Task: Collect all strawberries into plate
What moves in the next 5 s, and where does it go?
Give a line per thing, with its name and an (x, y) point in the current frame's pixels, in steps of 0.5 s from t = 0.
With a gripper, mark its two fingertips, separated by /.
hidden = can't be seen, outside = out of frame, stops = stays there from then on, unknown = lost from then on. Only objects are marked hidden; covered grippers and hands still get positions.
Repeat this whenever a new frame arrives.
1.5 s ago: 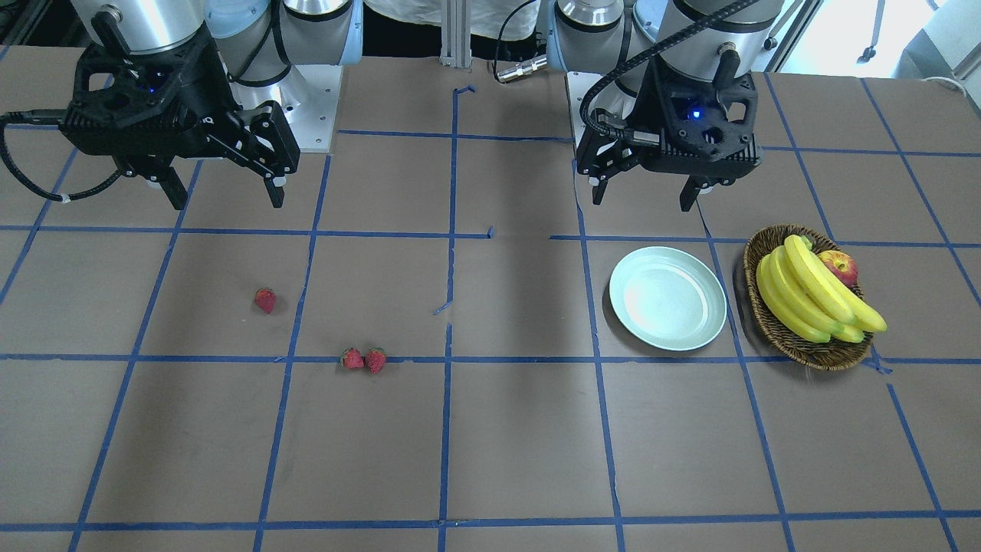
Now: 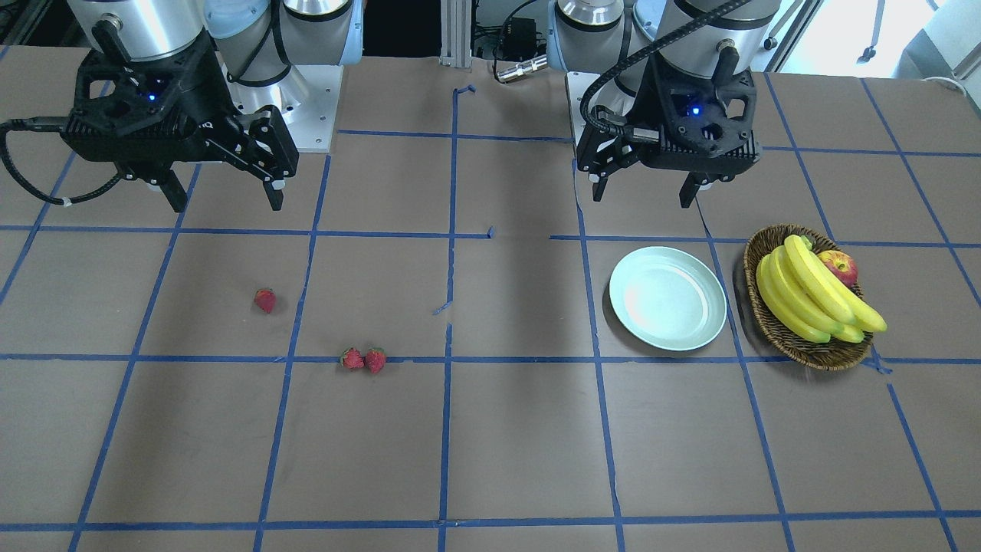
red strawberry: (265, 301) (265, 301) (265, 301) (266, 301) (266, 302) (269, 304) (275, 309) (306, 311) (373, 304) (439, 296) (478, 291)
robot's right gripper: (276, 206)/(188, 208) (247, 250)/(172, 248) (274, 285)/(215, 285) (295, 288)/(241, 292) (296, 291)/(248, 295) (294, 294)/(251, 298) (281, 299)/(262, 300) (329, 306)/(310, 307) (448, 287)/(430, 286) (490, 283)/(469, 282) (465, 295)/(413, 290)

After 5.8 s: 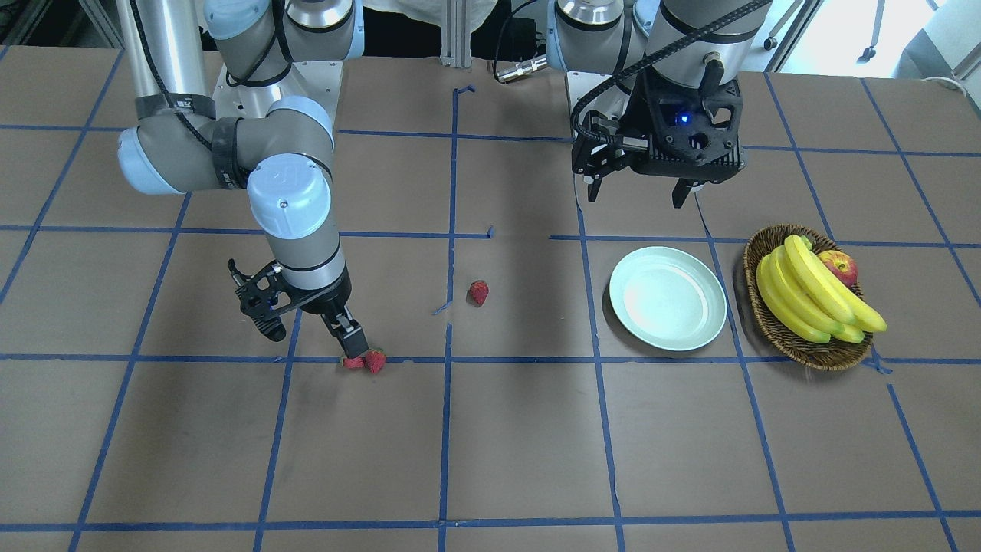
red strawberry: (351, 359) (352, 359) (353, 360) hidden hidden hidden (509, 301) (506, 314) (501, 334) stops
robot's right gripper: (349, 360)/(326, 317) (346, 383)/(338, 335) (355, 382)/(348, 338) (352, 373)/(349, 356) (407, 342)/(396, 329) (506, 288)/(489, 283) (535, 287)/(513, 284) (513, 292)/(460, 283) (404, 352)/(364, 315) (384, 390)/(361, 345) (386, 376)/(363, 335)

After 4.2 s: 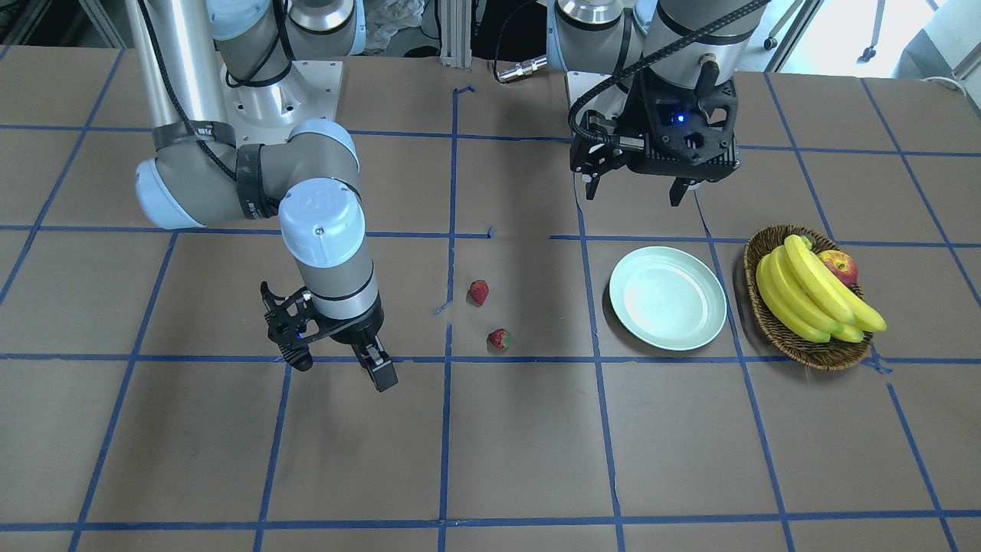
red strawberry: hidden hidden hidden (401, 350) (484, 308) (491, 305) (498, 303) stops
robot's right gripper: (383, 381)/(357, 337) (386, 383)/(362, 339) (385, 373)/(365, 340) (403, 365)/(392, 351) (505, 300)/(489, 293) (532, 275)/(515, 270) (532, 282)/(492, 271) (457, 280)/(400, 272) (350, 247)/(281, 239) (317, 187)/(236, 184) (315, 171)/(232, 170)

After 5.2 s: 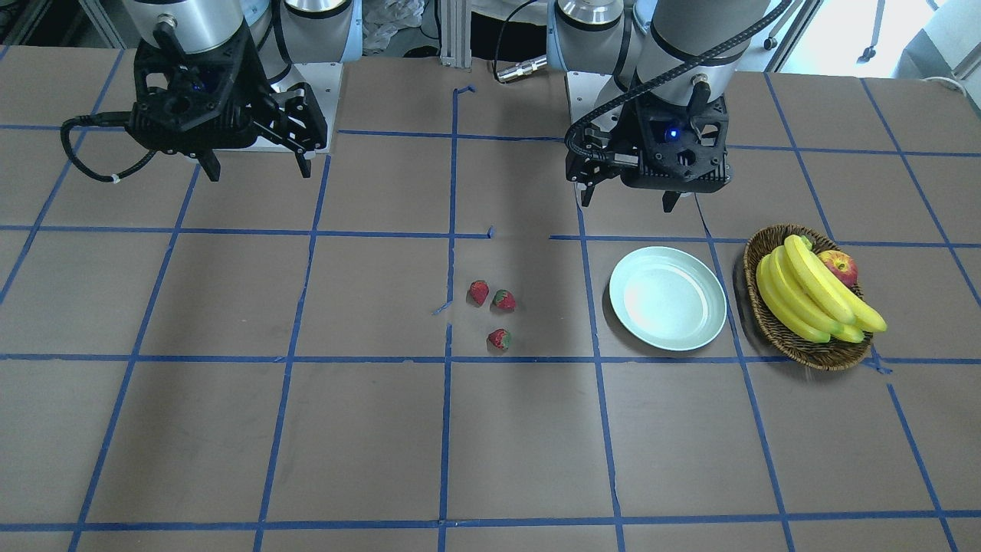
robot's left gripper: (662, 206)/(588, 202) (661, 208)/(587, 204) (651, 212)/(579, 208) (569, 257)/(509, 252) (533, 278)/(482, 281) (508, 281)/(465, 294) (499, 287)/(467, 299) (488, 292)/(472, 298) (517, 295)/(500, 300) (608, 297)/(589, 301) (660, 290)/(643, 291)
robot's right gripper: (306, 173)/(223, 175) (295, 187)/(209, 192) stops

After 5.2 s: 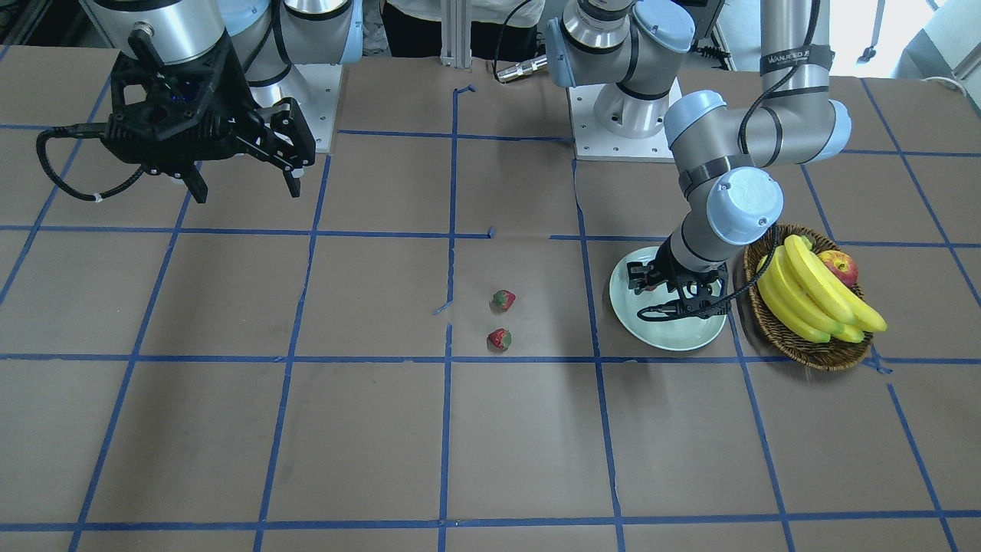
red strawberry: (504, 301) (504, 301) hidden hidden hidden hidden hidden (662, 325) stops
robot's left gripper: (663, 287)/(640, 289) (620, 279)/(572, 283) (539, 287)/(497, 288) (522, 302)/(488, 304) (515, 303)/(495, 305) (589, 294)/(568, 296) (669, 296)/(647, 297) (653, 296)/(600, 300) (551, 316)/(501, 323) (519, 334)/(475, 339) (508, 344)/(490, 346)

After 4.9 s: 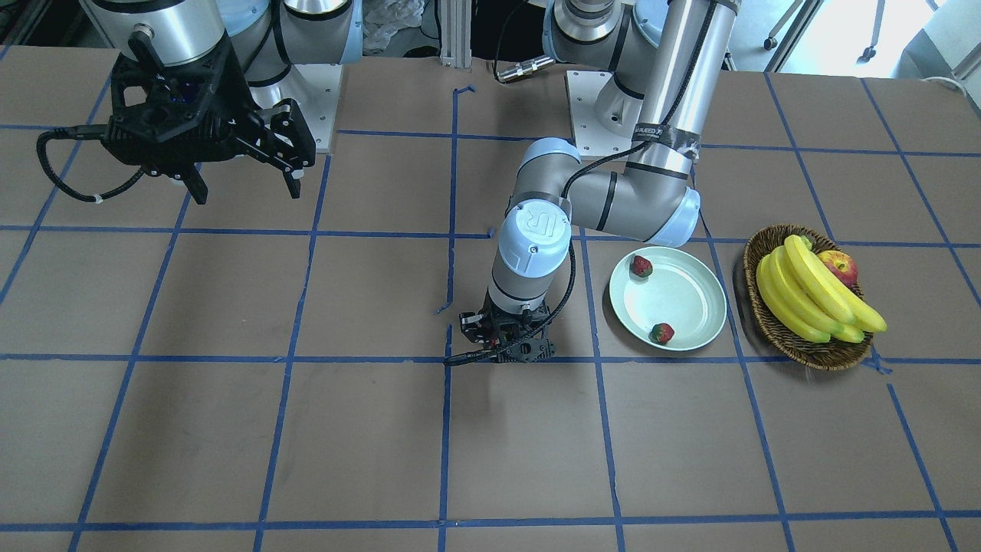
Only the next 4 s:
robot's left gripper: (511, 341)/(487, 344) (534, 332)/(516, 333) (634, 300)/(616, 299) (666, 296)/(630, 294) (628, 282)/(565, 285) (639, 240)/(563, 238) (686, 222)/(608, 213) stops
robot's right gripper: (294, 194)/(209, 199) (294, 194)/(209, 199) (294, 194)/(208, 199) (294, 194)/(208, 199) (294, 190)/(209, 195) (294, 194)/(208, 199) (287, 201)/(199, 205) (276, 205)/(186, 207) (273, 205)/(183, 207)

